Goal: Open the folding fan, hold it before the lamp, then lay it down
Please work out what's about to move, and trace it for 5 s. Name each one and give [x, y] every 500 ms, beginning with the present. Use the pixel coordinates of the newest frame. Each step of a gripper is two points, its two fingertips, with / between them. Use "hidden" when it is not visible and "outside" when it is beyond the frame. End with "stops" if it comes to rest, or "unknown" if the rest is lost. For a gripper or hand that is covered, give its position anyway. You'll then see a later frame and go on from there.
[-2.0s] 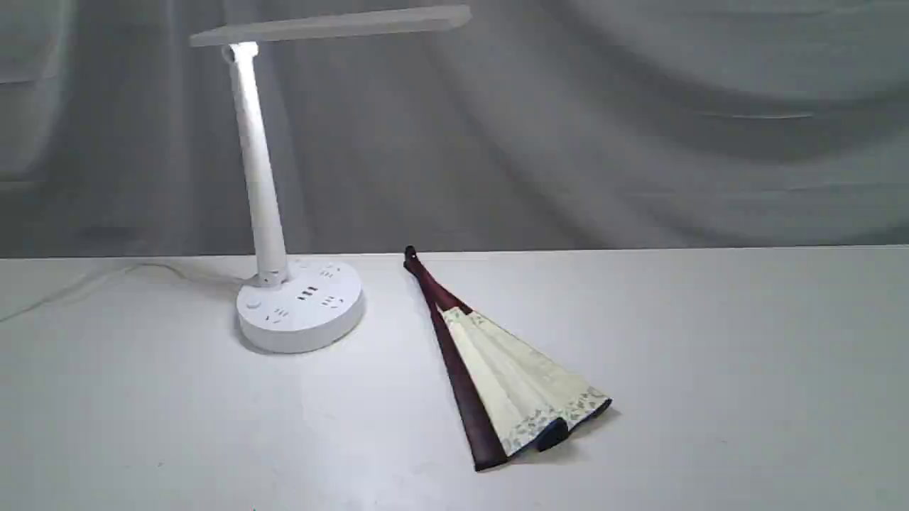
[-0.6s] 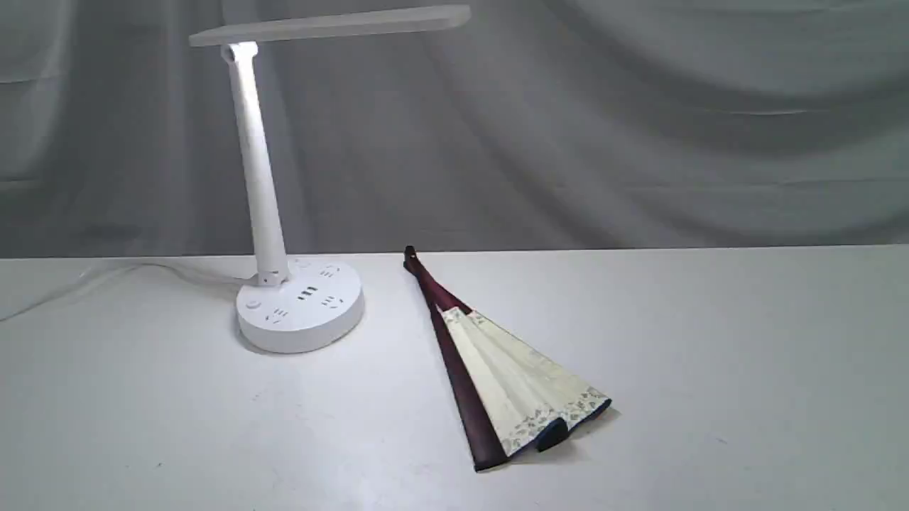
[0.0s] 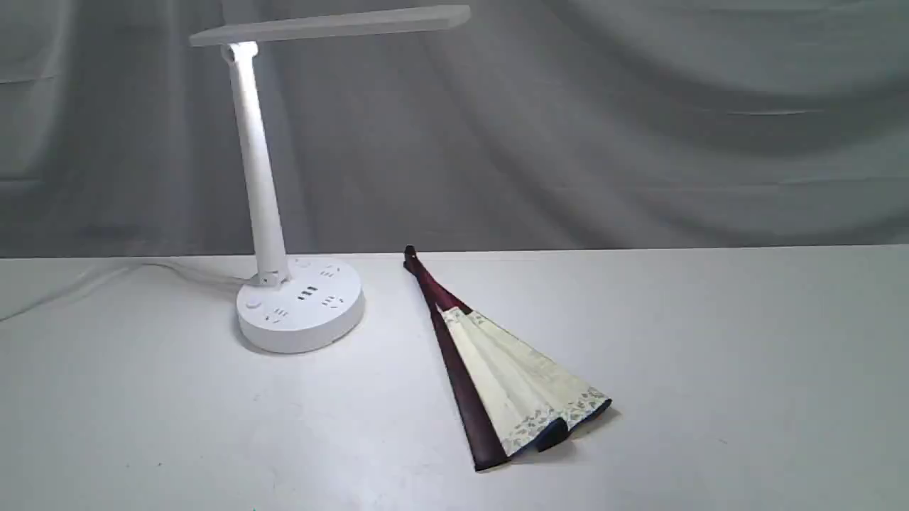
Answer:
robot's left gripper: outside outside outside [26, 345]/[46, 343] [142, 345]/[159, 348] [150, 367]/[166, 371] [147, 371]/[163, 375] stops
robot's right gripper: outside outside [879, 263]/[879, 263] [786, 314]/[814, 310] [692, 382]/[737, 369] [631, 374]/[672, 362] [577, 358]/[615, 342] [495, 331]/[539, 315] [471, 366]/[513, 341] [476, 388]/[517, 362] [494, 397]/[521, 373]

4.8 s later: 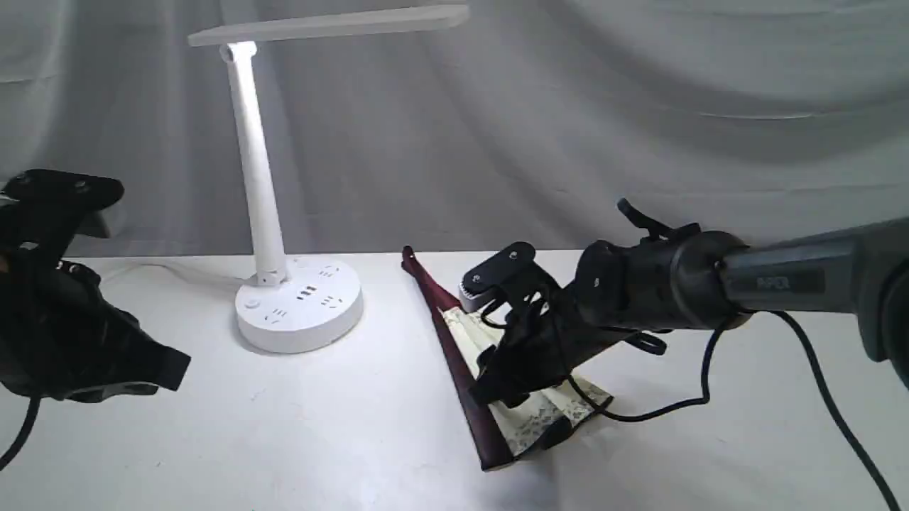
cream and maroon folding fan: [503, 376] [531, 387] [568, 401] [610, 410] [630, 405] [626, 395] stops
robot's left gripper: [146, 376]/[162, 380] [146, 376]/[162, 380] [146, 376]/[162, 380] [146, 376]/[162, 380] [145, 378]/[161, 381] [145, 378]/[161, 382] [145, 378]/[161, 382] [145, 378]/[161, 382] [145, 378]/[161, 382] [157, 371]/[172, 376] [198, 414]/[212, 419]
robot's right gripper: [484, 394]/[519, 368] [521, 410]/[538, 386] [586, 438]/[594, 411] [651, 446]/[650, 418] [678, 410]/[667, 383] [657, 396]/[649, 370] [654, 408]/[641, 357] [640, 382]/[646, 329] [628, 432]/[653, 386] [623, 423]/[664, 395] [700, 436]/[753, 424]

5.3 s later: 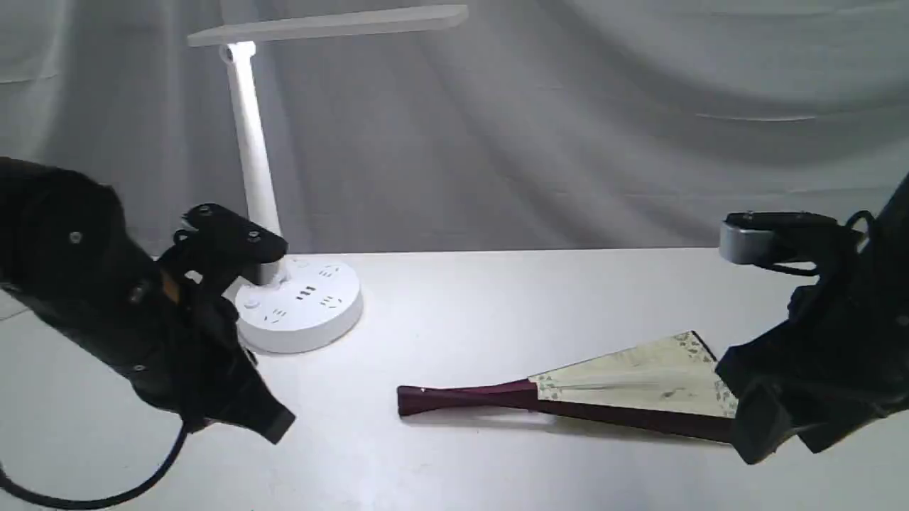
cream and maroon folding fan: [625, 395] [625, 395] [625, 395] [625, 395] [625, 395] [625, 395] [624, 394] [622, 393] [615, 387] [583, 356] [560, 345]
robot's left gripper: [240, 404]/[253, 413] [339, 390]/[350, 400] [366, 334]/[404, 363] [386, 295]/[425, 323] [395, 329]/[433, 360] [435, 347]/[470, 386] [435, 368]/[472, 405] [439, 394]/[481, 423] [455, 415]/[505, 433] [440, 418]/[496, 418] [445, 413]/[499, 389]

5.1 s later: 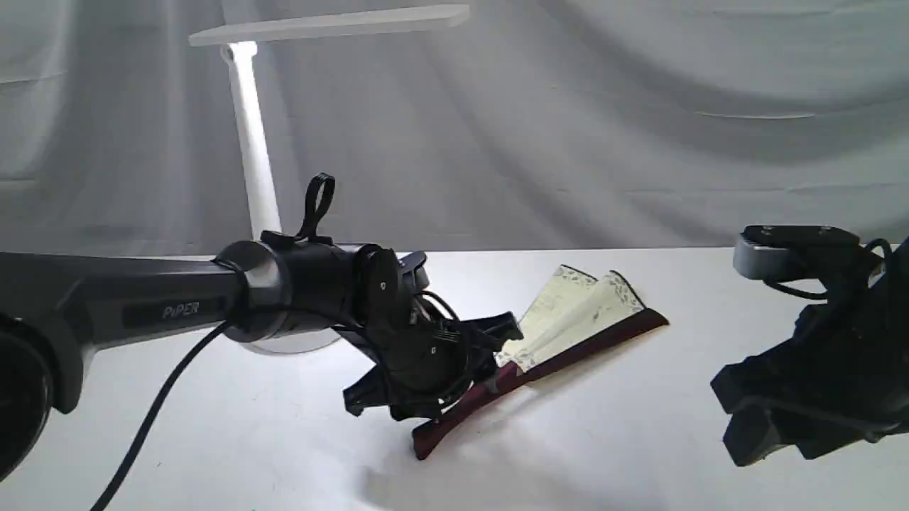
robot's left gripper: [446, 409]/[499, 384] [425, 373]/[482, 363] [342, 382]/[403, 398] [293, 415]/[344, 444] [246, 392]/[300, 419] [180, 399]/[238, 417] [199, 407]/[258, 419] stops
robot's right gripper: [732, 452]/[797, 445] [725, 444]/[790, 439] [701, 410]/[765, 411] [675, 412]/[737, 422] [580, 392]/[630, 423] [561, 359]/[596, 403] [553, 335]/[585, 377] [527, 347]/[552, 394] [526, 335]/[552, 381] [540, 340]/[563, 378] [541, 339]/[563, 378]

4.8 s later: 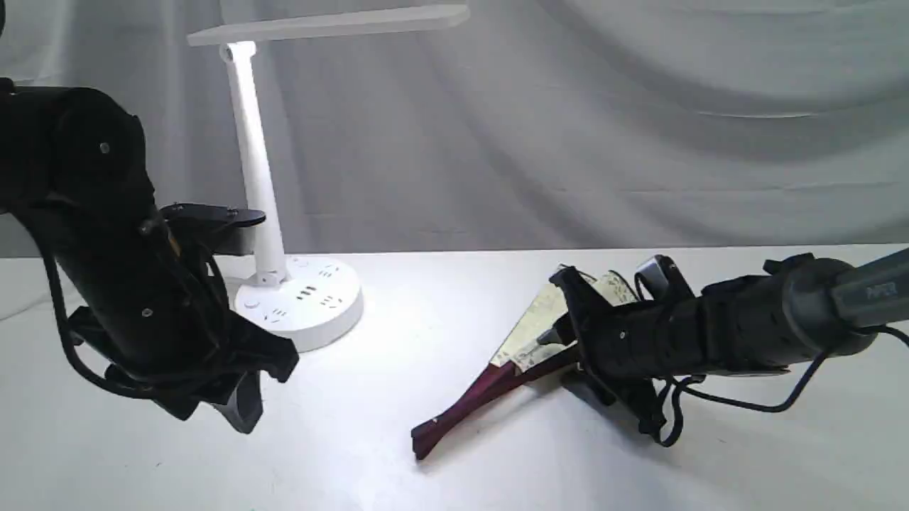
cream and maroon folding fan: [555, 343] [555, 343] [552, 343] [541, 342] [525, 343] [501, 317] [518, 290] [566, 332] stops
robot's left gripper: [198, 408]/[257, 420] [198, 408]/[257, 420] [197, 409]/[257, 421] [197, 409]/[257, 421] [197, 409]/[257, 421] [199, 407]/[257, 420] [198, 406]/[255, 421] [280, 338]/[330, 350] [340, 301]/[386, 322] [328, 311]/[349, 322] [346, 284]/[367, 291]
robot's right gripper: [540, 339]/[563, 378] [542, 339]/[564, 378] [534, 333]/[555, 372] [528, 337]/[546, 371] [527, 349]/[532, 358] [504, 314]/[506, 319] [533, 279]/[534, 285] [583, 328]/[586, 334] [587, 339]/[589, 343] [585, 330]/[588, 335] [585, 329]/[587, 334]

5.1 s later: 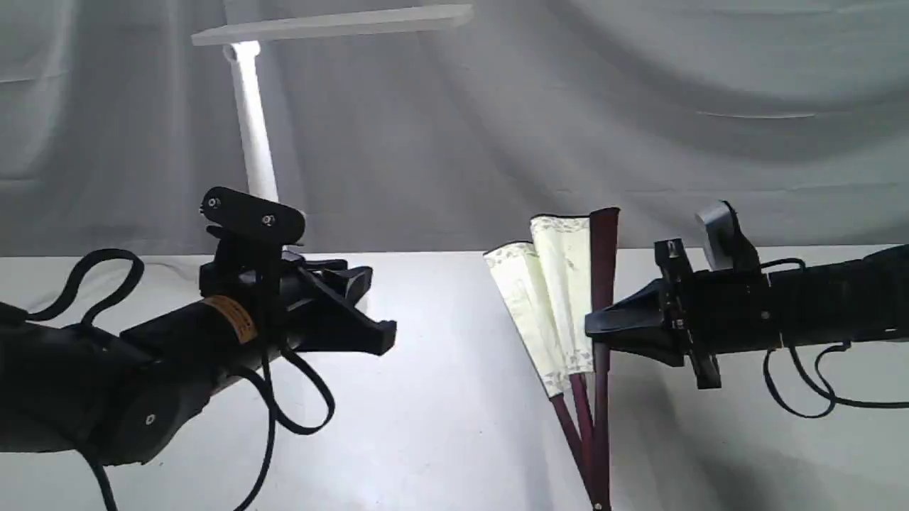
cream and maroon folding fan: [567, 332] [566, 331] [563, 327] [561, 320] [555, 312] [522, 312] [507, 312] [500, 311] stops
robot's left gripper: [349, 273]/[371, 280] [376, 274]/[396, 274] [371, 331]/[418, 307] [453, 315]/[486, 279] [475, 299]/[489, 259] [479, 309]/[491, 272] [480, 308]/[488, 276] [476, 296]/[480, 282] [466, 296]/[469, 282] [463, 292]/[466, 278] [464, 280]/[464, 278]
robot's right gripper: [585, 329]/[587, 334] [585, 329]/[587, 334] [585, 330]/[587, 334] [586, 335]/[588, 339] [584, 321]/[586, 324] [540, 326]/[542, 330] [528, 329]/[530, 333] [524, 330]/[526, 333] [524, 327]/[526, 331] [514, 330]/[517, 334] [515, 329]/[517, 333]

